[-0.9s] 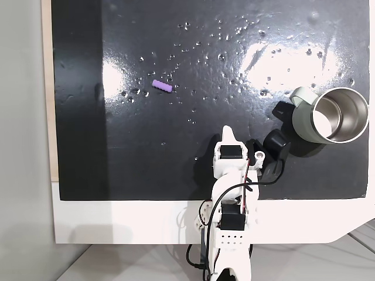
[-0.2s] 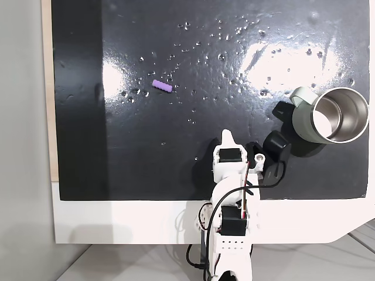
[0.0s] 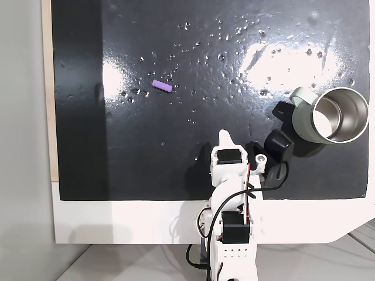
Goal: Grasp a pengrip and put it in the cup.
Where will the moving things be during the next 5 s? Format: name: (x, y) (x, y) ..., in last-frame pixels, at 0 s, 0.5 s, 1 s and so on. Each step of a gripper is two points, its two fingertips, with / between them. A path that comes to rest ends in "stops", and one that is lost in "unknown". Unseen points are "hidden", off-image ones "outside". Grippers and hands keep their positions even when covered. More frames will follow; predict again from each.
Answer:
purple pen grip: (162, 86) (162, 86) (162, 86) hidden hidden hidden hidden hidden (264, 88) (307, 110) (346, 115)
gripper: (227, 130)/(227, 130) (205, 112)/(205, 112) (185, 93)/(191, 78) (159, 88)/(166, 68) (159, 89)/(166, 69) (162, 90)/(167, 74) (163, 88)/(163, 87) (182, 81)/(182, 80) (250, 84)/(250, 83) (310, 111)/(311, 110) (353, 113)/(354, 112)

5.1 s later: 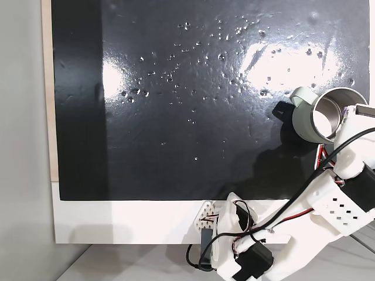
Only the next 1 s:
purple pen grip: (353, 115) (323, 110) (323, 117)
gripper: (360, 110)/(361, 110) (358, 117)/(373, 84) (355, 119)/(374, 76)

